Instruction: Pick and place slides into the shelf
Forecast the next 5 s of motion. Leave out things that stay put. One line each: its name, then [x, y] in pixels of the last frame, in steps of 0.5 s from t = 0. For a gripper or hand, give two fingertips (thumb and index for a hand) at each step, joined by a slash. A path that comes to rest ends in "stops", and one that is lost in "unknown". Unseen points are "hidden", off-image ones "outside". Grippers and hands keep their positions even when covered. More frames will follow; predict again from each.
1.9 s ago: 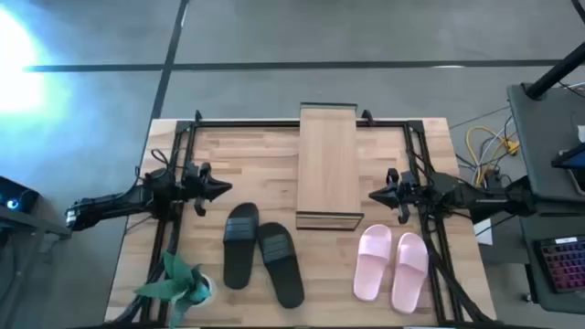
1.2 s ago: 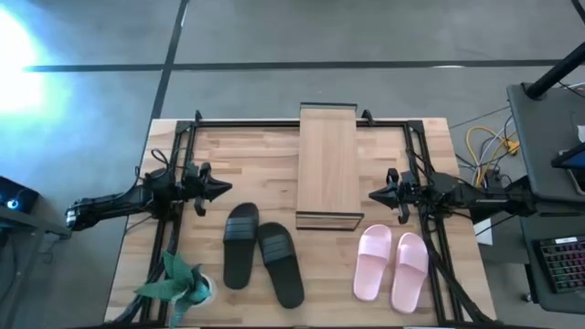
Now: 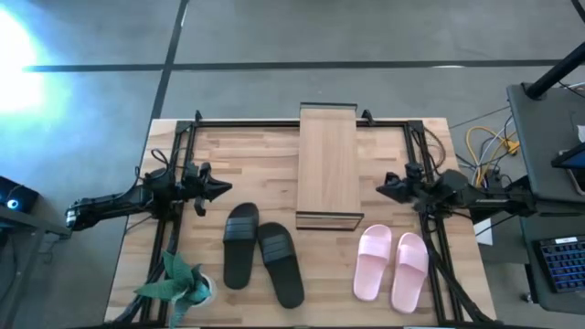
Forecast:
robot's left gripper: [234, 189]/[234, 189] [234, 189]/[234, 189] [226, 177]/[226, 177] [192, 146]/[192, 146] [239, 171]/[239, 171] [242, 188]/[242, 188] [241, 245]/[241, 245] [247, 256]/[247, 256] [248, 258]/[248, 258] [246, 253]/[246, 256] [247, 238]/[248, 247]
robot's right gripper: [379, 191]/[379, 191] [428, 192]/[428, 192] [392, 148]/[392, 148] [353, 145]/[353, 145] [360, 148]/[360, 148] [362, 151]/[362, 151] [367, 156]/[367, 156] [369, 159]/[369, 159] [372, 159]/[372, 159] stops

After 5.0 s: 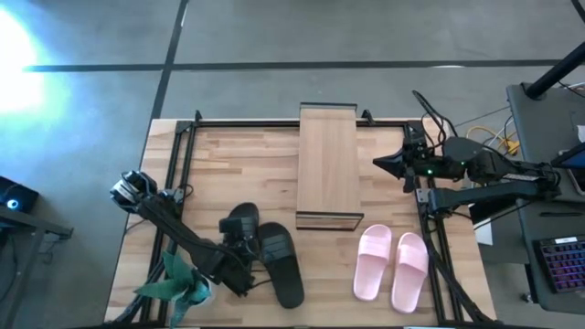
black slide sandal: [240, 245] [242, 243] [243, 241] [245, 226] [256, 190] [281, 159] [310, 137] [327, 130] [331, 133] stops
human hand: outside outside outside outside outside outside [309, 327]/[320, 318] [316, 325]/[328, 315] [323, 324]/[337, 313] [324, 326]/[337, 313] outside
robot's left gripper: [247, 238]/[248, 247] [245, 234]/[246, 243] [238, 218]/[241, 223] [243, 206]/[243, 206] [261, 165]/[261, 165] [289, 127]/[289, 127] [323, 112]/[323, 112] [341, 115]/[341, 115] [345, 118]/[345, 118] [346, 121]/[344, 126] [330, 118]/[326, 127]
robot's right gripper: [373, 162]/[373, 162] [373, 164]/[373, 164] [373, 161]/[373, 161] [373, 161]/[373, 161] [371, 164]/[371, 164] [369, 144]/[369, 144] [377, 135]/[377, 135] [375, 133]/[375, 133] [375, 137]/[375, 137] [375, 143]/[375, 143] [376, 144]/[376, 144]

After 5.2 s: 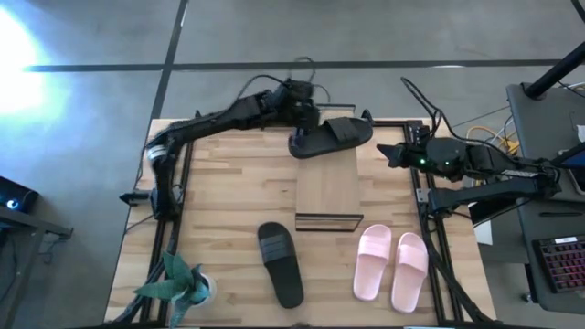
robot's left gripper: [317, 111]/[316, 121] [290, 160]/[290, 165] [297, 165]/[297, 165] [300, 166]/[300, 166] [299, 168]/[299, 168] [295, 152]/[295, 152] [292, 148]/[292, 148] [288, 146]/[288, 146] [283, 167]/[283, 167] [271, 182]/[271, 182] [258, 202]/[260, 206]
robot's right gripper: [377, 146]/[377, 146] [381, 141]/[381, 141] [374, 150]/[374, 150] [378, 137]/[378, 137] [362, 133]/[362, 133] [356, 140]/[356, 140] [353, 147]/[353, 147] [363, 140]/[363, 140] [391, 140]/[391, 140] [389, 154]/[389, 154] [386, 163]/[386, 163]

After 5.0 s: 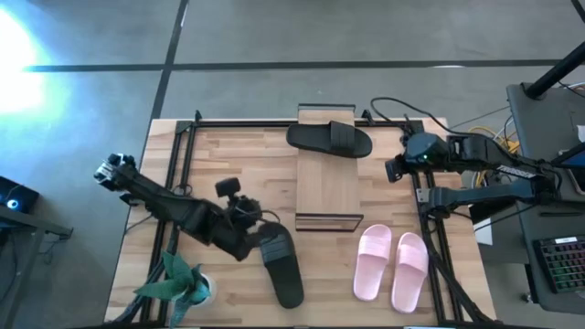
black slide sandal: [281, 264] [281, 264] [281, 264] [280, 264] [279, 261] [273, 251] [271, 238] [284, 215] [297, 191] [315, 177] [330, 176]
robot's left gripper: [258, 202]/[260, 206] [260, 240]/[261, 249] [266, 253]/[268, 261] [268, 256]/[269, 264] [270, 251]/[271, 259] [266, 232]/[267, 235] [265, 222]/[265, 222] [248, 188]/[248, 188] [290, 155]/[290, 155] [325, 159]/[325, 159] [342, 150]/[342, 150]
robot's right gripper: [386, 163]/[386, 163] [386, 164]/[386, 164] [386, 165]/[386, 165] [389, 167]/[389, 167] [390, 167]/[390, 167] [393, 169]/[393, 169] [393, 168]/[393, 168] [393, 165]/[393, 165] [379, 168]/[379, 168] [377, 164]/[377, 164] [374, 166]/[374, 165]

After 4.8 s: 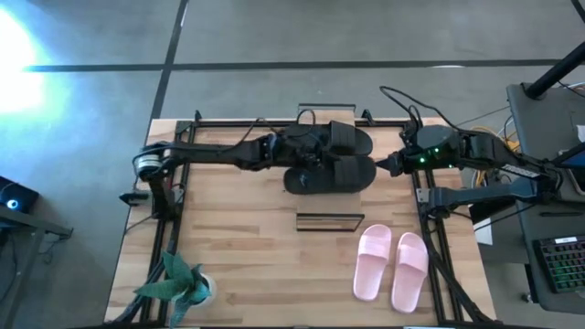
robot's left gripper: [339, 157]/[339, 157] [339, 153]/[339, 153] [339, 153]/[339, 153] [338, 150]/[337, 153] [328, 127]/[326, 137] [295, 112]/[298, 123] [287, 101]/[291, 107] [295, 115]/[296, 116] [297, 124]/[297, 124] [298, 129]/[298, 129] [296, 125]/[296, 125]
robot's right gripper: [376, 165]/[376, 165] [369, 167]/[369, 167] [353, 171]/[353, 171] [347, 171]/[347, 171] [350, 167]/[350, 167] [363, 152]/[363, 152] [368, 139]/[368, 139] [363, 139]/[363, 139] [364, 138]/[364, 138] [367, 134]/[367, 134] [361, 120]/[361, 120]

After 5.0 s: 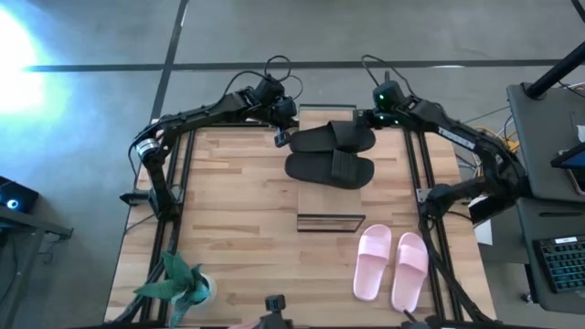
robot's left gripper: [296, 125]/[296, 125] [294, 124]/[294, 124] [293, 125]/[293, 125] [289, 131]/[289, 131] [291, 133]/[291, 133] [275, 132]/[275, 132] [278, 159]/[278, 159] [281, 169]/[281, 169] [284, 172]/[284, 172] stops
robot's right gripper: [361, 120]/[361, 120] [354, 122]/[354, 122] [353, 128]/[353, 128] [352, 127]/[352, 127] [353, 126]/[353, 126] [373, 124]/[373, 124] [388, 143]/[388, 143] [383, 145]/[383, 145] [377, 147]/[377, 147] stops

